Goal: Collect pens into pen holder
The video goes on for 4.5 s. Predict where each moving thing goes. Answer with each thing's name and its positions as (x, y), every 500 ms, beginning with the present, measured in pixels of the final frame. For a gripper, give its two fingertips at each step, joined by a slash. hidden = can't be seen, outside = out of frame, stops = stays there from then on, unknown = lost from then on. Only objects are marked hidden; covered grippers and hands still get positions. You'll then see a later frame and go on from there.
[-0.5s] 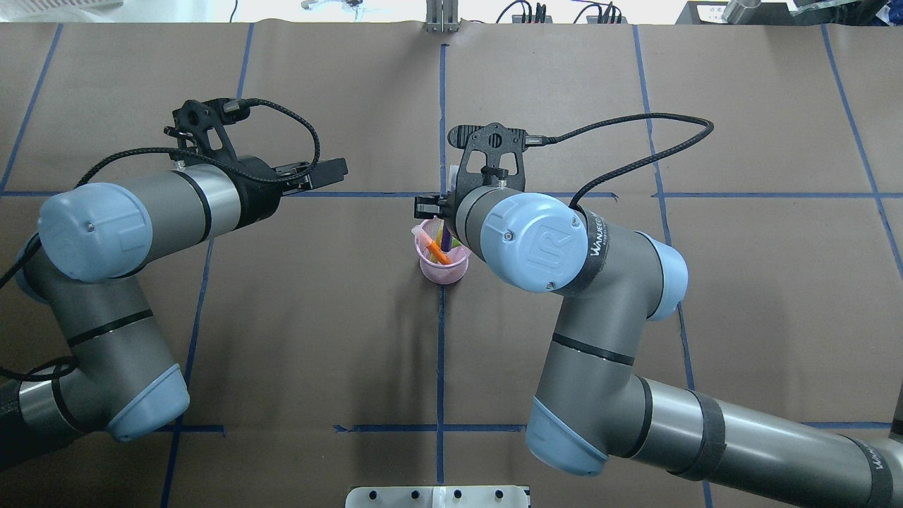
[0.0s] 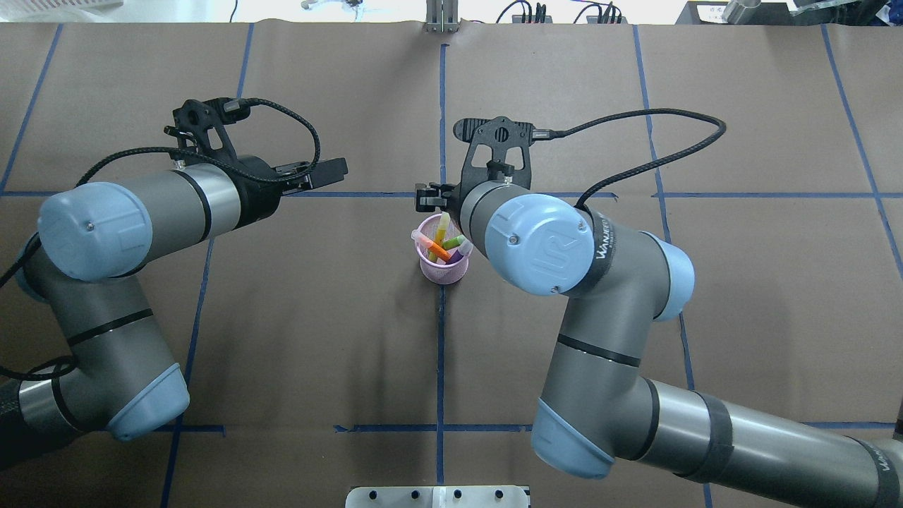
robot's left gripper: (294, 173)/(343, 166) (251, 167)/(301, 168) (125, 140)/(177, 151) outside/(20, 140) outside outside outside outside outside outside
robot's right gripper: (434, 190)/(480, 192) (493, 167)/(538, 171) (612, 139)/(656, 143) (753, 133)/(798, 133) (897, 164)/outside outside outside stops

